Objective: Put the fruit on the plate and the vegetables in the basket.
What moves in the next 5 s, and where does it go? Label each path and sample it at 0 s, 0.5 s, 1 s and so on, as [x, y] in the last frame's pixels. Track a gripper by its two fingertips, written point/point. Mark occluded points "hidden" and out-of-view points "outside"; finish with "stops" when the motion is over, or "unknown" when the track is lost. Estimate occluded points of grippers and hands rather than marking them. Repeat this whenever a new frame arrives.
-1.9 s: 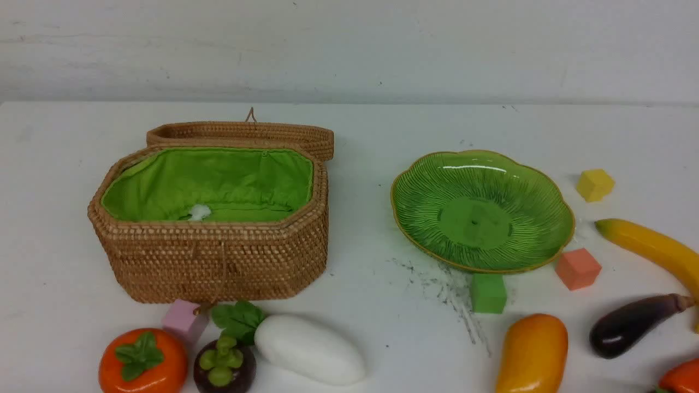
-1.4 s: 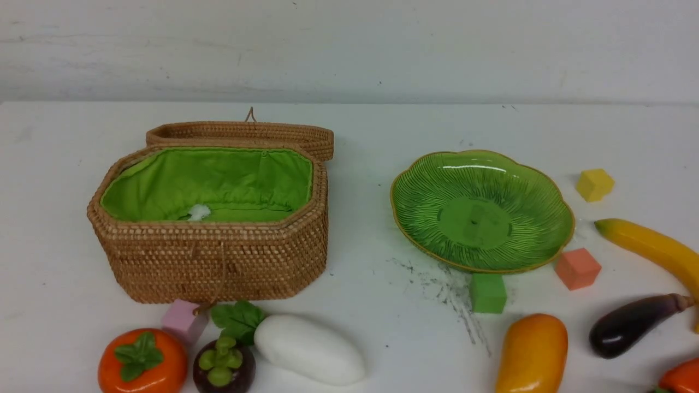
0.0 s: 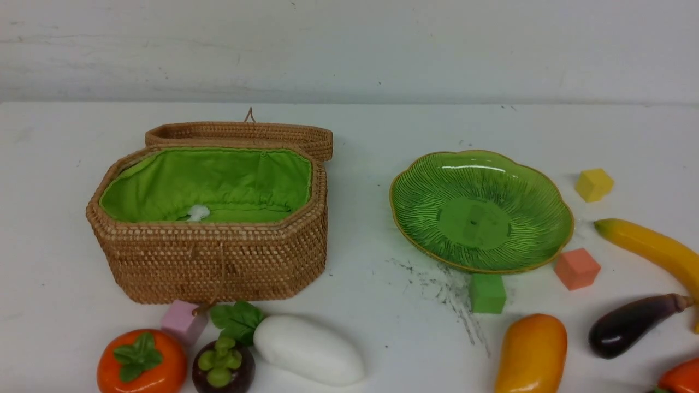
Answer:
orange persimmon: [143, 365] [143, 365] [143, 365] [143, 365] [143, 365] [142, 366] [152, 354] [157, 350] [137, 377] [93, 392] [82, 389]
robot's left gripper: outside outside outside outside outside/[72, 384] [64, 366]/[118, 352] [95, 367]/[155, 349] [119, 351]/[167, 334] [89, 365]/[141, 349] [91, 363]/[91, 363] [39, 384]/[114, 361]

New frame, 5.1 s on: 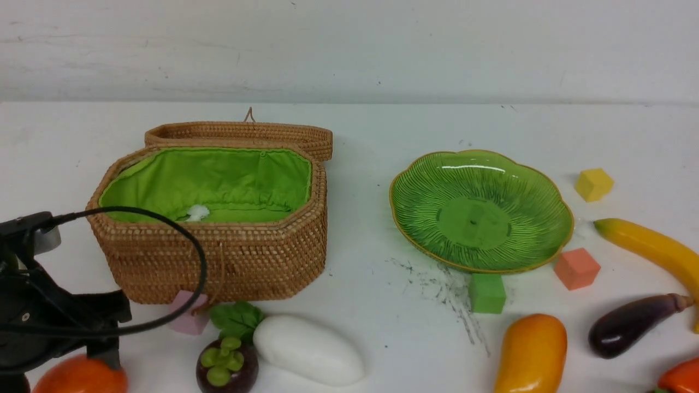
orange persimmon: [80, 389] hidden [69, 324] [72, 318] [74, 312] [65, 320] [67, 313] [69, 306] [68, 308] stops
robot's left gripper: [29, 389]/[112, 362] outside/[102, 378] [14, 369]/[78, 351] outside/[27, 301] outside/[34, 300] outside/[46, 327] outside/[52, 314] [17, 345]/[64, 306] [31, 335]/[60, 310] [27, 334]/[49, 317] [31, 336]/[36, 333]

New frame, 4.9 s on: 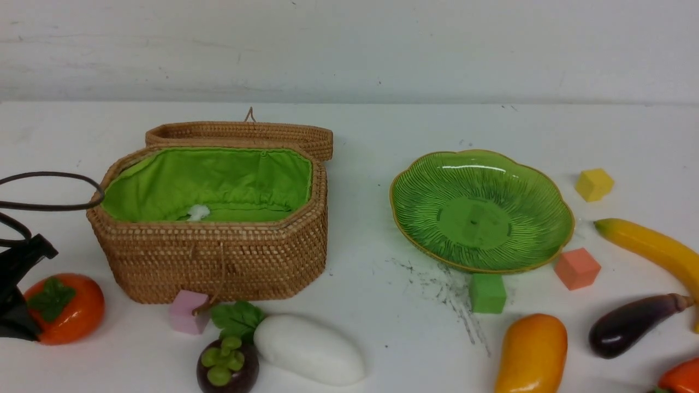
orange persimmon: [62, 309] [66, 307] [67, 306] [67, 306] [69, 302] [72, 299] [82, 315] [119, 314] [261, 248] [370, 219] [422, 192]
robot's left gripper: [33, 332]/[34, 331] outside/[38, 284] [1, 311]/[54, 293] [3, 314]/[53, 285] [18, 339]/[63, 309] [42, 324]/[72, 299] [25, 317]/[56, 297] [83, 350]/[119, 335] [216, 256]/[247, 247] [344, 229]/[379, 216] [391, 183]/[425, 176]

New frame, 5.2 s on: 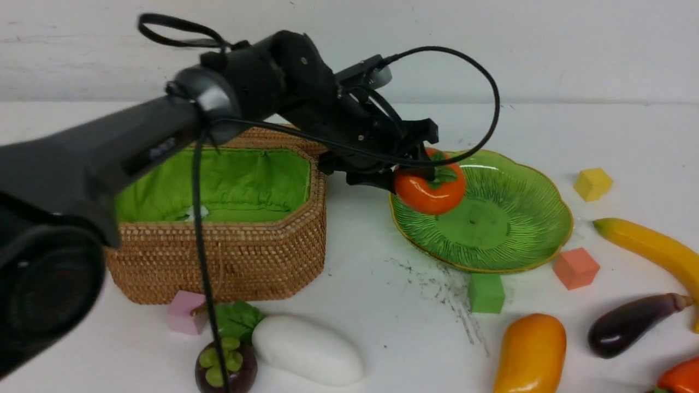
orange persimmon: [429, 181] [466, 211] [468, 220] [470, 230] [456, 229] [463, 231] stops
purple mangosteen: [227, 367] [227, 367] [227, 367] [227, 367] [227, 367] [227, 367] hidden hidden [266, 379] [325, 303] [384, 228]
robot's left gripper: [403, 184]/[435, 176] [444, 213]/[476, 207] [440, 222]/[478, 214] [378, 123]/[425, 125] [206, 113]/[264, 133] [179, 365]/[236, 379] [205, 382]/outside [191, 391]/outside [260, 380]/[313, 390] [360, 224]/[409, 227] [427, 182]/[470, 187]

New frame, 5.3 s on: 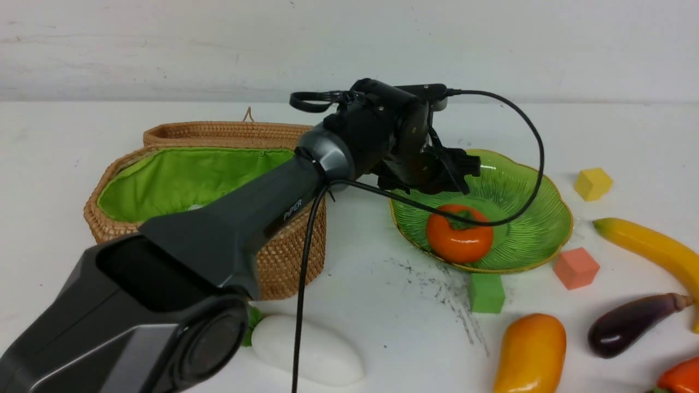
purple mangosteen: [424, 178] [423, 183] [421, 189] stops
white radish with green leaves: [296, 344] [296, 344] [296, 344] [296, 344] [296, 344] [298, 343] [311, 340] [313, 338] [309, 355] [301, 365] [286, 336]
robot's left gripper: [419, 185]/[460, 186] [411, 193]/[456, 194] [413, 154]/[463, 155] [396, 145]/[445, 149] [223, 140]/[276, 139] [244, 326]/[283, 296] [292, 356]/[325, 326] [296, 353]/[329, 326] [288, 372]/[329, 357] [283, 390]/[326, 380] outside/[333, 392]

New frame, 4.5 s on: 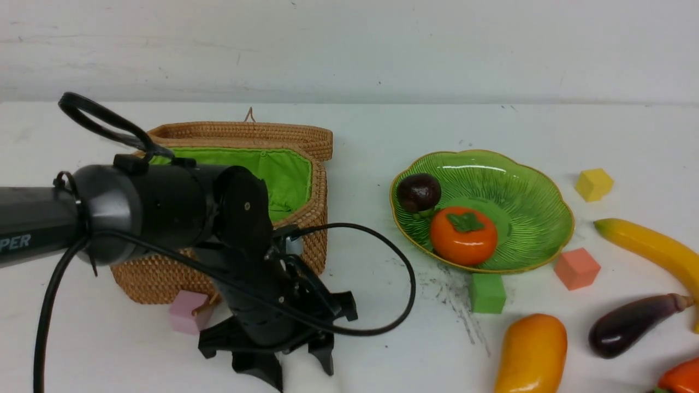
white radish with green leaves: [301, 365] [286, 336] [271, 307] [258, 277] [248, 245] [238, 214] stops
robot's left gripper: [283, 390]/[326, 380] outside/[333, 392] outside [178, 155]/[221, 124] [205, 190]/[228, 153] [206, 183]/[237, 138] [161, 152]/[165, 150] [42, 384]/[42, 384] outside outside outside

